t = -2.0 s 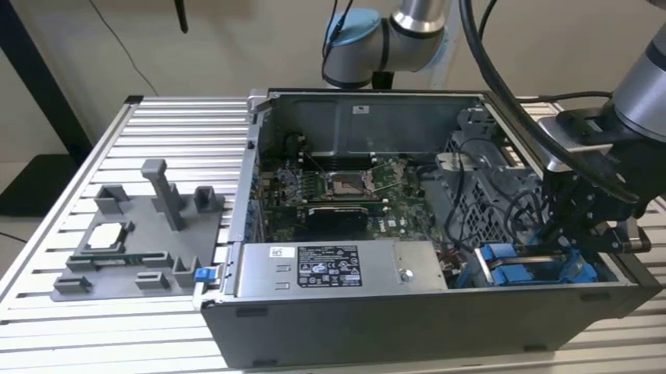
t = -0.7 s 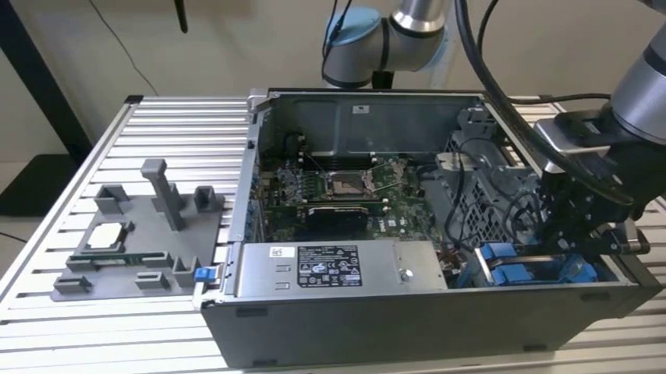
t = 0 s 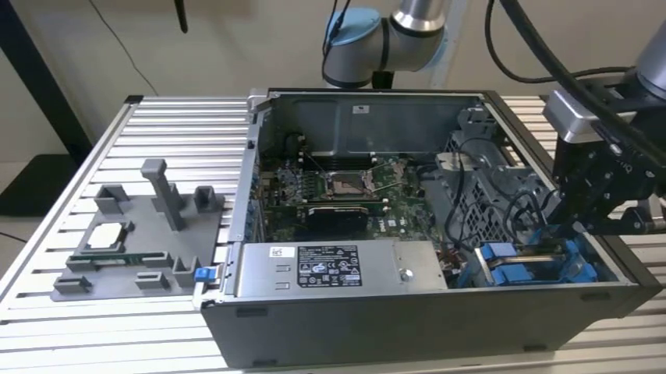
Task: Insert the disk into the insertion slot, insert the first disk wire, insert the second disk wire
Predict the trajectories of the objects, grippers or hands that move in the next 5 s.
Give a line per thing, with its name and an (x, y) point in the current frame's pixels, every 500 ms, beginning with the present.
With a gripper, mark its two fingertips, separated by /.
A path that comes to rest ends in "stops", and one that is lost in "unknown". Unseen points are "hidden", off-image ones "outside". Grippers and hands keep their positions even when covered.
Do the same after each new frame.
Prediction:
gripper: (548, 192)/(592, 256) (552, 185)/(597, 249) (552, 184)/(597, 249) (552, 184)/(597, 249) (553, 184)/(598, 249) (554, 184)/(600, 249) (556, 182)/(602, 246) (561, 173)/(608, 237) (563, 166)/(611, 230) (565, 160)/(614, 223) (565, 156)/(613, 219)

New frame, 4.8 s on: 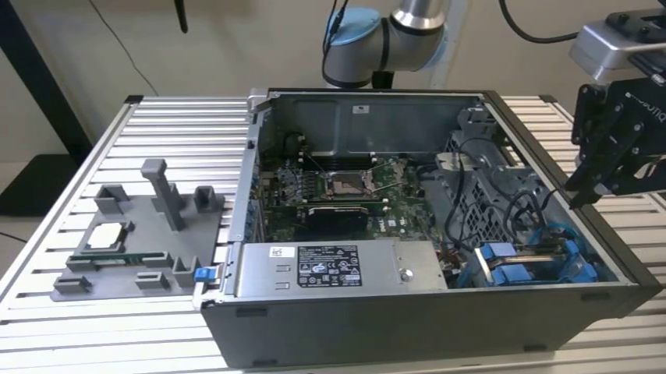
gripper: (565, 157)/(614, 220) (563, 155)/(611, 217) (560, 150)/(606, 210) (564, 150)/(611, 210) (567, 155)/(615, 214) (567, 160)/(614, 219) (566, 163)/(614, 222) (565, 163)/(612, 223) (563, 157)/(605, 219) (564, 159)/(606, 221) (574, 200)/(574, 200)

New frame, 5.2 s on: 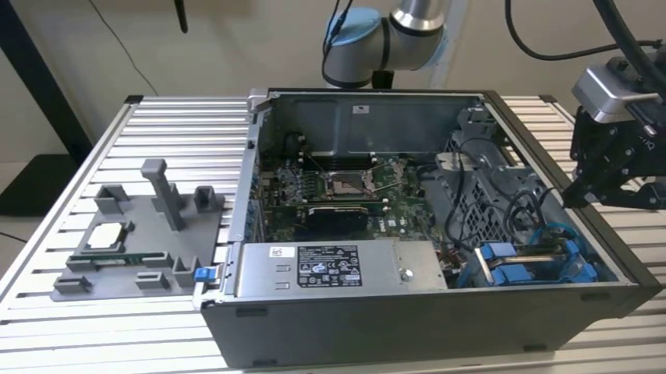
black disk wire: (539, 206) (539, 205) (537, 202) (535, 199) (524, 202) (514, 204) (513, 208) stops
gripper: (574, 201)/(574, 201) (575, 200)/(575, 200) (575, 196)/(575, 196) (569, 193)/(569, 193) (543, 192)/(543, 192) (531, 193)/(531, 193) (536, 202)/(536, 202) (537, 205)/(537, 205) stops

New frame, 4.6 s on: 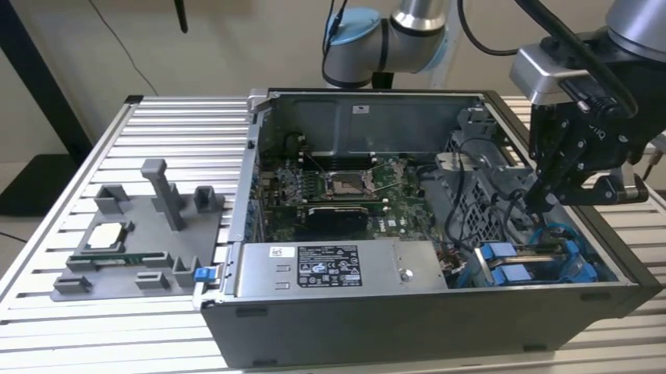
gripper: (537, 206)/(537, 206) (537, 210)/(537, 210) (536, 217)/(536, 217) (532, 222)/(532, 222) (531, 224)/(531, 224) (531, 224)/(531, 224) (531, 224)/(531, 224) (529, 227)/(529, 227) (528, 230)/(528, 230) stops

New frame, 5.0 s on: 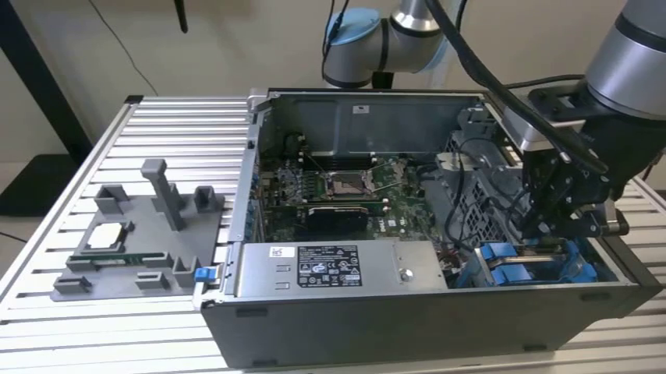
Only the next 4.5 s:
gripper: (532, 232)/(532, 232) (536, 235)/(536, 235) (539, 239)/(539, 239) (538, 240)/(538, 240) (538, 240)/(538, 240) (539, 240)/(539, 240) (537, 243)/(537, 243) (526, 205)/(564, 268) (533, 193)/(574, 256) (540, 181)/(583, 246)

